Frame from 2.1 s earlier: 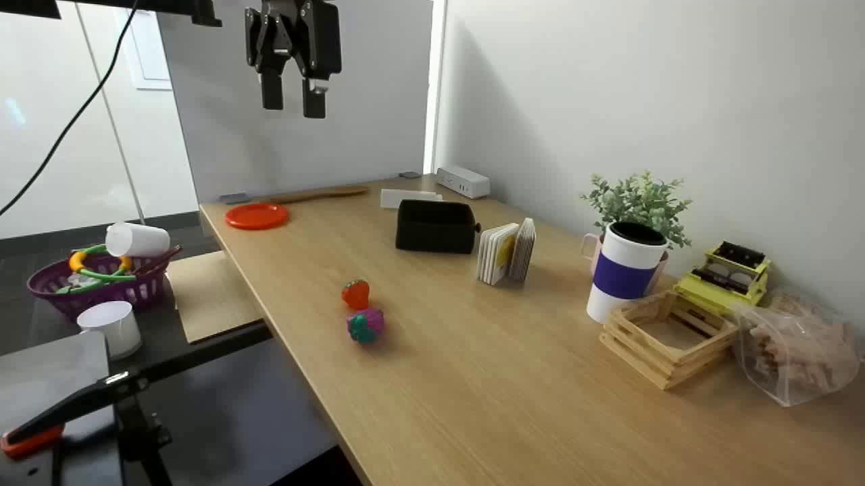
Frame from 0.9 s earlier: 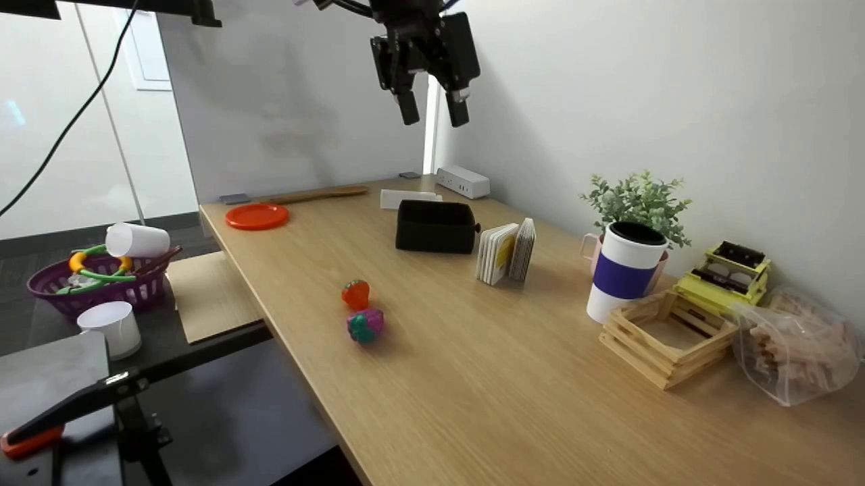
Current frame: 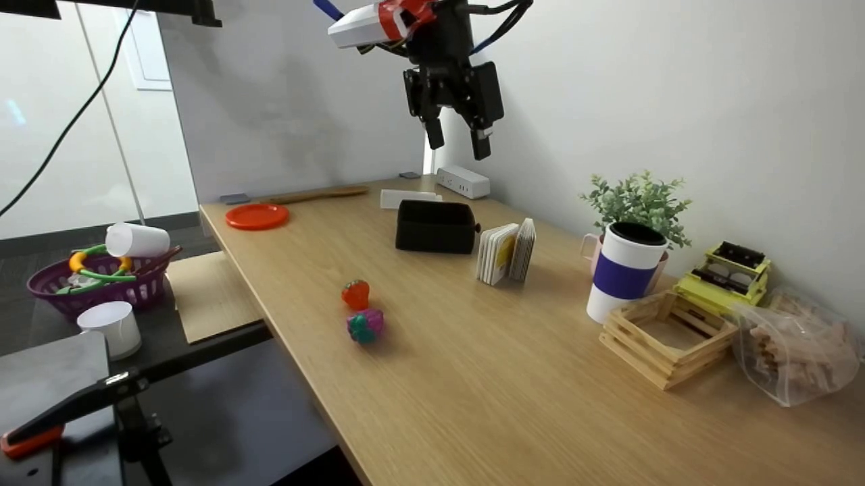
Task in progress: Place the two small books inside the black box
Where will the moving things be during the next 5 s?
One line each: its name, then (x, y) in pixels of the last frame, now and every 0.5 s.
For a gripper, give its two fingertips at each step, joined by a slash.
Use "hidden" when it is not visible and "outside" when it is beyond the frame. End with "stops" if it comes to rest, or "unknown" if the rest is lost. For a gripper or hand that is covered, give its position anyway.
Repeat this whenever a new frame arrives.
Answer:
small book with yellow cover picture: (497, 252) (497, 252) (497, 252) (497, 252) (497, 252) (497, 252) (496, 253) (494, 252) (492, 245) (492, 225) (486, 206)
gripper: (483, 155)/(439, 147) (503, 179)/(460, 164) (498, 202)/(458, 184) (497, 202)/(458, 184) (514, 223)/(476, 204) (517, 247)/(482, 226) (510, 252)/(476, 230) (501, 254)/(483, 242) (495, 242)/(490, 239) (495, 221)/(490, 219) (489, 198)/(483, 196)

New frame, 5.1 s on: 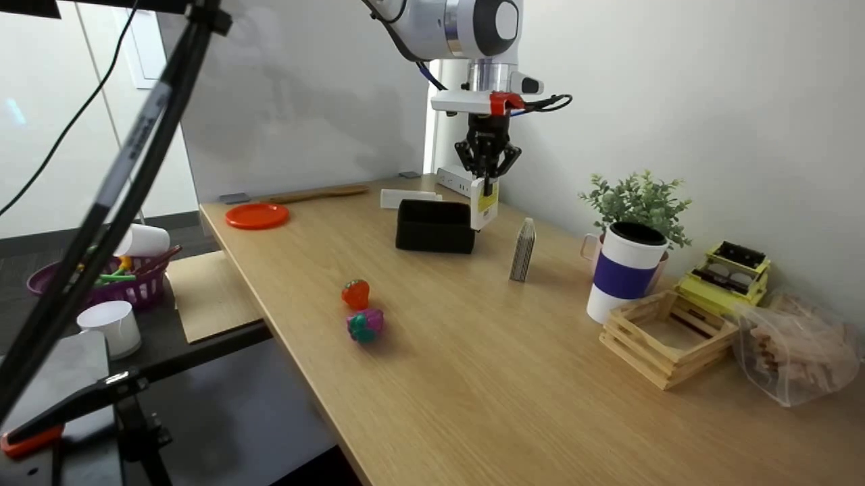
small book with yellow cover picture: (484, 201) (479, 200) (465, 196) (449, 193) (447, 197) (453, 184) (463, 179) (466, 199) (455, 211) (451, 219) (462, 223)
black box: (437, 225) (437, 225) (437, 225) (437, 225) (437, 225) (437, 225) (437, 225) (436, 226) (432, 232) (430, 242) (430, 242)
gripper: (487, 195)/(481, 194) (483, 193)/(477, 192) (470, 190)/(464, 189) (454, 190)/(448, 188) (451, 199)/(444, 197) (458, 183)/(452, 182) (468, 177)/(462, 175) (474, 196)/(468, 194) (456, 214)/(450, 211) (452, 223)/(446, 221) (478, 220)/(463, 216)

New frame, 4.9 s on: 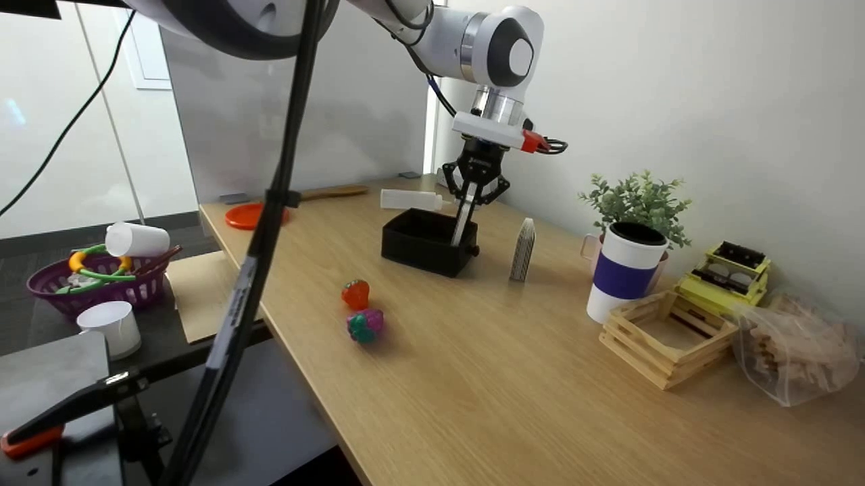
small book with red cover picture: (522, 250) (522, 250) (522, 250) (522, 250) (522, 250) (522, 250) (523, 246) (525, 236) (527, 227) (536, 207) (546, 181)
gripper: (468, 221)/(460, 219) (494, 217)/(462, 211) (512, 210)/(470, 203) (537, 196)/(493, 191) (552, 205)/(508, 200) (552, 220)/(508, 213) (542, 244)/(499, 234) (529, 251)/(505, 245) (523, 244)/(516, 242) (538, 210)/(531, 210) (547, 183)/(541, 184)

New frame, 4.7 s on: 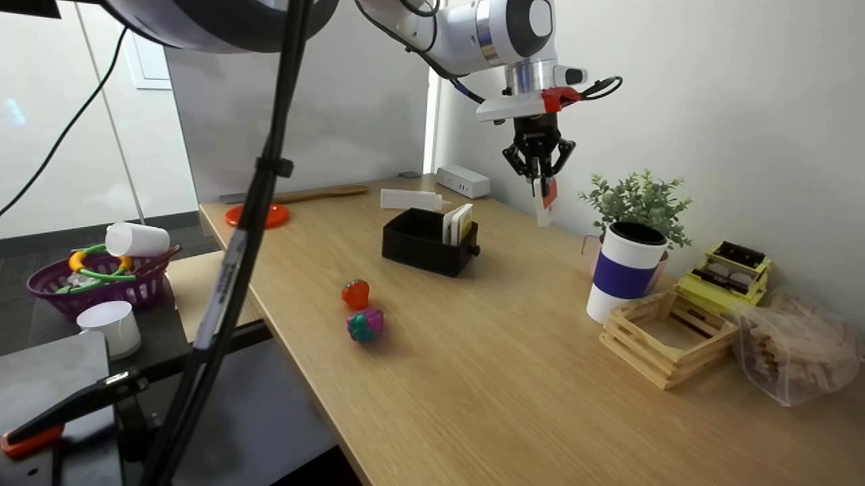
small book with red cover picture: (543, 193) (547, 171) (523, 151) (496, 150) (479, 162) (463, 176) (446, 189) (449, 204) (451, 218) (449, 225) (454, 230)
gripper: (545, 196)/(538, 196) (548, 171)/(542, 172) (527, 154)/(522, 153) (499, 155)/(494, 153) (469, 170)/(464, 167) (443, 176)/(438, 172) (451, 194)/(445, 190) (444, 213)/(439, 211) (455, 222)/(449, 220) (457, 223)/(448, 220) (470, 223)/(439, 212)

